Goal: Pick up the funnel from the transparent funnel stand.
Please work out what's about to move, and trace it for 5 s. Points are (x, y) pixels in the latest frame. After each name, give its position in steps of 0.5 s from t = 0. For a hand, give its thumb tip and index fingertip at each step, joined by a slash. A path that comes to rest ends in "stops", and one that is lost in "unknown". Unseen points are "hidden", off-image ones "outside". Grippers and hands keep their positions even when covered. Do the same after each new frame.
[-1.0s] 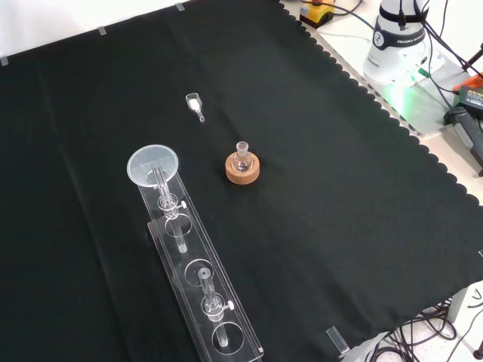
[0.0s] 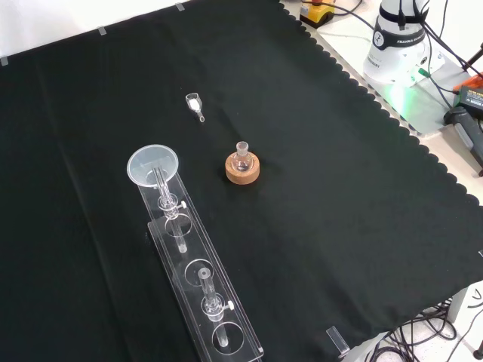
translucent plastic funnel: (154, 169) (154, 169) (154, 169) (154, 169) (154, 169) (154, 169) (153, 170) (152, 170) (155, 170) (162, 168) (172, 164)
transparent acrylic funnel stand: (198, 271) (198, 271) (198, 271) (198, 271) (198, 271) (198, 271) (198, 272) (198, 273) (200, 273) (204, 272) (208, 269)
glass separatory funnel with stopcock: (171, 208) (171, 208) (171, 208) (171, 208) (171, 208) (171, 208) (170, 209) (169, 210) (173, 209) (182, 208) (188, 205)
white five-fingered robot hand: outside outside (209, 22)/(132, 0) (190, 53)/(98, 15) (168, 100)/(69, 69) (156, 146)/(66, 125) (171, 158)/(83, 140) (186, 170)/(101, 155) (202, 176)/(118, 168) (202, 189)/(120, 183) (196, 187)/(124, 180)

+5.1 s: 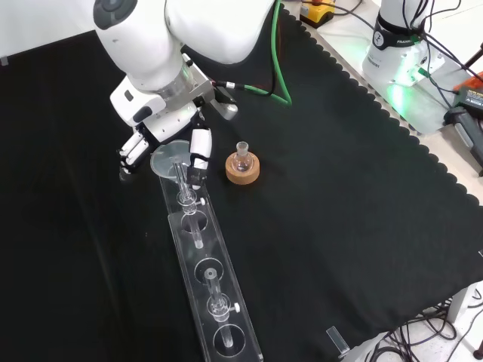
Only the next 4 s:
translucent plastic funnel: (174, 163) (174, 163) (171, 163) (164, 158) (176, 151) (191, 130) (194, 88) (186, 27) (188, 0)
transparent acrylic funnel stand: (209, 268) (209, 268) (207, 268) (204, 267) (207, 262) (195, 254) (185, 249) stops
glass separatory funnel with stopcock: (189, 204) (189, 204) (186, 204) (183, 204) (189, 199) (192, 187) (193, 179) stops
glass separatory funnel with stopcock: (220, 307) (220, 307) (217, 307) (216, 305) (216, 300) (193, 288) (176, 280) stops
white five-fingered robot hand: (195, 186)/(125, 179) (194, 189)/(121, 180) (192, 192)/(122, 179) (189, 182)/(133, 162) (194, 184)/(149, 158) (205, 166)/(164, 140) (204, 125)/(166, 99) (192, 83)/(155, 57) outside

